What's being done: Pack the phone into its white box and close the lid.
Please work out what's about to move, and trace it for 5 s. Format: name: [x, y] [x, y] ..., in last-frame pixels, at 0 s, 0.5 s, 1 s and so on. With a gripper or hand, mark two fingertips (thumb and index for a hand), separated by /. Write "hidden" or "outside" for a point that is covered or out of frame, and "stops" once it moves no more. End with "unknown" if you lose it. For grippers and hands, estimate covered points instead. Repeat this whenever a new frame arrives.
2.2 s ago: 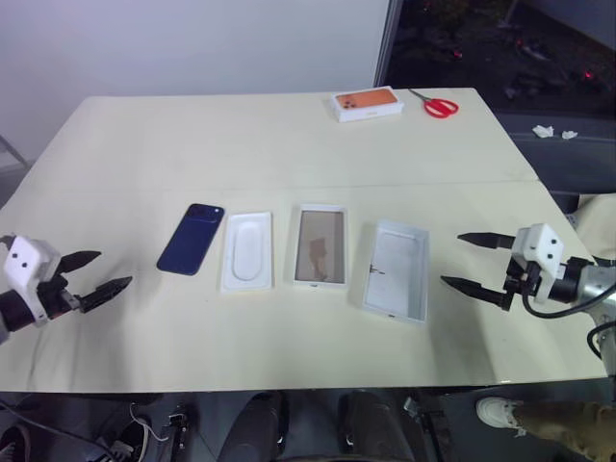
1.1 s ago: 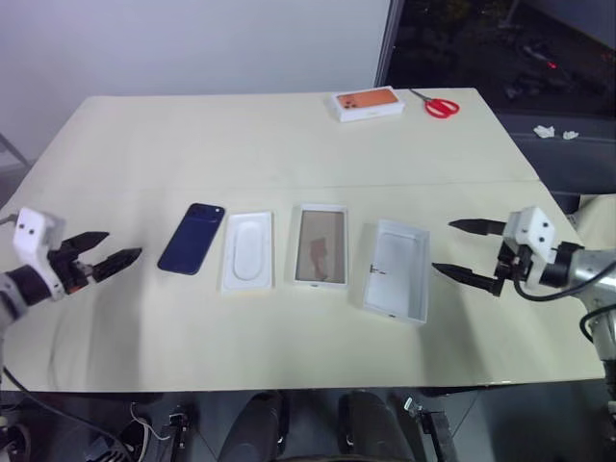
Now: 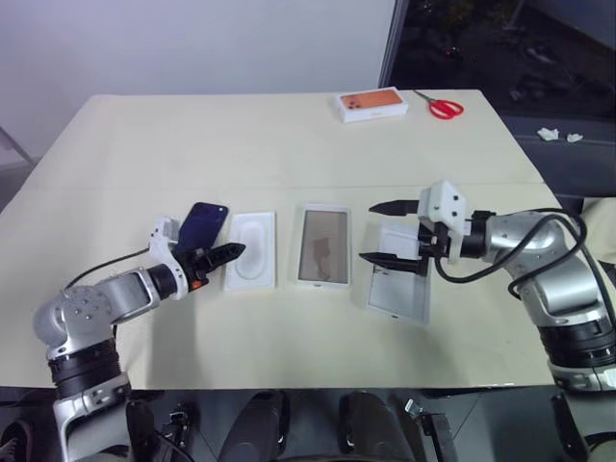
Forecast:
white insert tray: [251, 249] [258, 247] [266, 245] [259, 234] [255, 224] [257, 206] [262, 201] [279, 229] [288, 244] [291, 248] [291, 249]
white box base: [324, 245] [326, 246] [329, 246] [329, 246] [328, 245] [315, 243] [299, 246] [293, 251] stops
left gripper: [245, 246]/[241, 251] [251, 248]/[246, 253] [254, 253]/[250, 257] [244, 244]/[242, 248] [240, 234]/[238, 238] [243, 218]/[240, 222] [247, 214]/[244, 218] [263, 239]/[260, 242] [275, 249]/[271, 253] [279, 247]/[274, 252] [249, 240]/[263, 246]
right gripper: [369, 209]/[359, 254] [368, 209]/[359, 254] [368, 209]/[358, 254] [344, 224]/[336, 270] [321, 256]/[317, 281] [303, 272]/[301, 280] [284, 268]/[281, 293] [306, 252]/[302, 297] [326, 239]/[321, 283] [328, 232]/[321, 276] [319, 224]/[311, 260]

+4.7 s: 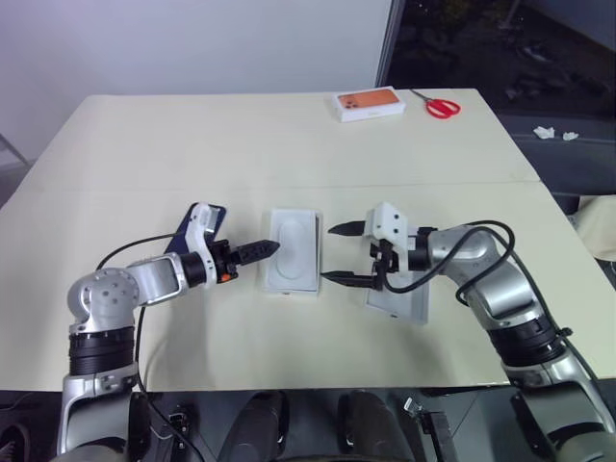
white insert tray: [293, 249] [290, 249] [291, 249] [295, 251] [297, 251] [297, 251] [297, 251] [298, 251] [298, 251] [295, 250] [302, 263]
white box base: [293, 252] [291, 252] [291, 252] [295, 253] [297, 253] [297, 253] [297, 253] [298, 253] [298, 253] [295, 252] [302, 265]
left gripper: [280, 244]/[274, 250] [229, 237]/[255, 243] [205, 228]/[238, 244] [209, 232]/[240, 248] [213, 235]/[244, 250] [217, 236]/[246, 253] [220, 238]/[249, 256] [224, 242]/[253, 256] [232, 244]/[264, 251] [259, 245]/[269, 251] [273, 259]/[277, 262]
right gripper: [327, 231]/[320, 274] [314, 219]/[305, 250] [292, 233]/[291, 237] [297, 244]/[296, 248] [293, 248]/[292, 252] [295, 236]/[295, 240] [298, 223]/[297, 227] [324, 217]/[323, 221] [328, 235]/[327, 238] [323, 246]/[322, 249] [331, 264]/[330, 267]

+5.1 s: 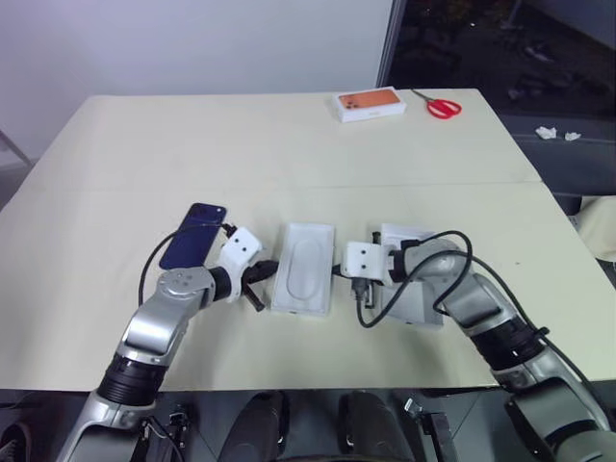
dark blue phone: [193, 238] [193, 238] [190, 239] [192, 238] [195, 239] [211, 242] [220, 243] [226, 244] [224, 242] [217, 244] [217, 244]
white insert tray: [304, 267] [319, 274] [315, 275] [318, 274] [317, 275] [318, 274] [320, 275] [321, 275] [320, 275] stops
white box base: [304, 269] [319, 276] [315, 277] [318, 276] [317, 277] [318, 276] [320, 276] [321, 277] [320, 277] stops
left gripper: [275, 262]/[279, 265] [287, 275]/[290, 278] [222, 240]/[246, 253] [165, 232]/[192, 242] [166, 239]/[190, 243] [189, 247]/[207, 249] [200, 251]/[219, 250] [207, 254]/[227, 251] [212, 256]/[230, 253] stops
right gripper: [333, 268]/[332, 271] [345, 269]/[344, 273] [303, 227]/[302, 230] [242, 220]/[241, 223] [234, 240]/[233, 243] [239, 243]/[238, 247] [239, 247]/[238, 250] [244, 248]/[244, 252] [244, 249]/[244, 253] [240, 252]/[239, 256] [240, 252]/[239, 256]

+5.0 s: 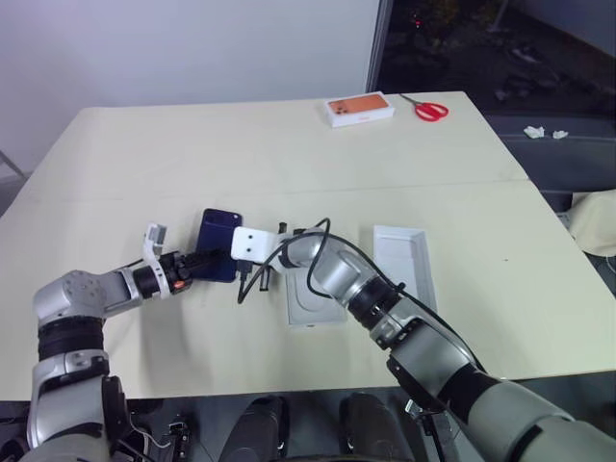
dark blue phone: [217, 244] [215, 240] [213, 236] [220, 238] [241, 247] [235, 238] [236, 237] [237, 237] [237, 237] [231, 232] [231, 228]
white insert tray: [315, 275] [315, 275] [315, 275] [316, 275] [319, 275] [320, 275] [320, 275] [315, 273] [307, 268] [289, 246] [281, 237]
white box base: [315, 277] [315, 277] [315, 277] [316, 277] [319, 277] [320, 277] [320, 277] [315, 275] [307, 269] [289, 248] [281, 239]
left gripper: [213, 258]/[226, 252] [213, 257]/[223, 251] [213, 256]/[220, 251] [220, 261]/[226, 255] [241, 271]/[246, 266] [236, 262]/[242, 256] [237, 261]/[243, 256] [238, 261]/[244, 255] [238, 261]/[244, 255] [231, 256]/[237, 250] [231, 253]/[237, 247]
right gripper: [240, 252]/[239, 256] [244, 247]/[243, 250] [248, 242]/[248, 245] [277, 246]/[275, 259] [325, 246]/[319, 284] [316, 300]/[321, 331] [317, 304]/[322, 331] [314, 305]/[317, 323] [307, 300]/[309, 314] [282, 275]/[281, 292] [280, 258]/[274, 289]

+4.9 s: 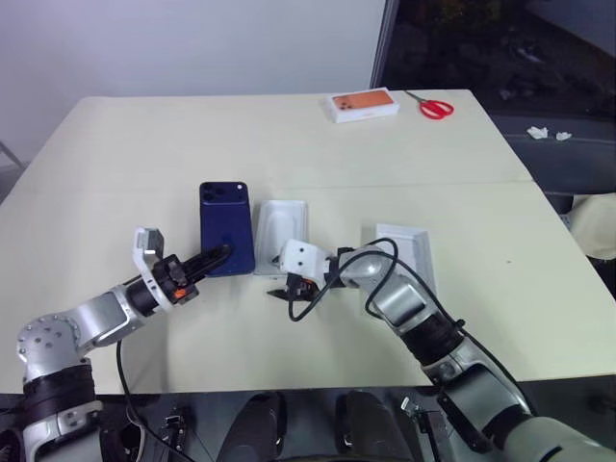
dark blue phone: [226, 228] [249, 229] [274, 234] [285, 238] [285, 240] [286, 241] [299, 243] [331, 256] [345, 260] [331, 259] [335, 259]
white insert tray: [280, 237] [283, 239] [286, 240] [286, 240] [285, 240] [286, 240] [299, 243] [331, 256] [345, 260] [331, 259] [335, 259]
white box base: [280, 239] [283, 241] [286, 243] [286, 243] [285, 243] [286, 243] [299, 245] [331, 258] [345, 262] [331, 260] [335, 260]
white box lid: [405, 274] [408, 275] [410, 275] [410, 275] [409, 275] [410, 275] [417, 277] [438, 283] [450, 284] [437, 277] [440, 278]
left gripper: [227, 253]/[233, 247] [248, 254]/[254, 248] [264, 253]/[271, 239] [266, 252]/[274, 233] [246, 245]/[256, 232] [233, 243]/[241, 239] [261, 242]/[266, 242] [303, 246]/[308, 248] [315, 253]/[320, 255] [281, 253]/[287, 255] [247, 235]/[266, 251]
right gripper: [272, 261]/[267, 293] [309, 244]/[302, 277] [325, 234]/[317, 266] [325, 232]/[316, 264] [325, 231]/[316, 262] [321, 236]/[317, 250] [327, 246]/[327, 249] [358, 260]/[357, 264] [372, 260]/[371, 264] [385, 256]/[384, 259] [403, 254]/[387, 275]

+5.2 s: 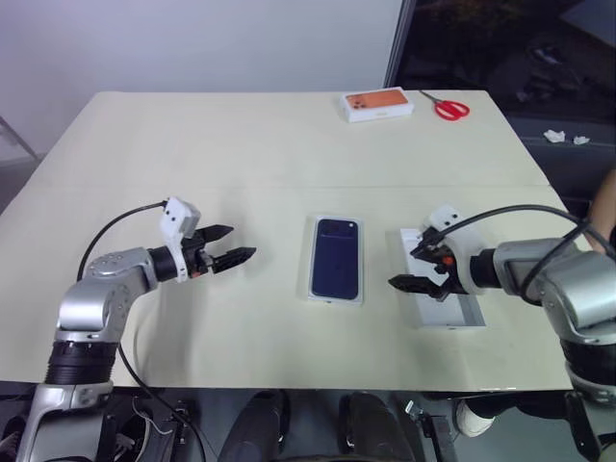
white box lid: [441, 278] [441, 278] [441, 278] [440, 278] [423, 270] [363, 245] [302, 221] [275, 220] [275, 241] [298, 238] [319, 244]
left gripper: [234, 228]/[257, 249] [236, 223]/[259, 246] [239, 222]/[262, 244] [239, 221]/[264, 242] [236, 217]/[262, 238] [222, 207]/[250, 227] [209, 197]/[238, 216] [213, 204]/[242, 223] [235, 222]/[261, 242] [277, 238]/[283, 239] [303, 241]/[309, 243]
right gripper: [410, 253]/[388, 281] [403, 246]/[389, 277] [400, 249]/[393, 280] [396, 249]/[396, 284] [383, 253]/[393, 286] [335, 233]/[343, 256] [286, 214]/[293, 226] [263, 212]/[272, 223] [267, 224]/[281, 245] [312, 204]/[321, 217] [360, 193]/[340, 211]
human hand: outside outside outside outside [575, 392]/[558, 403] [572, 389]/[555, 400] [569, 386]/[551, 397] [567, 384]/[549, 394] [569, 385]/[551, 395] [579, 384]/[561, 396] outside

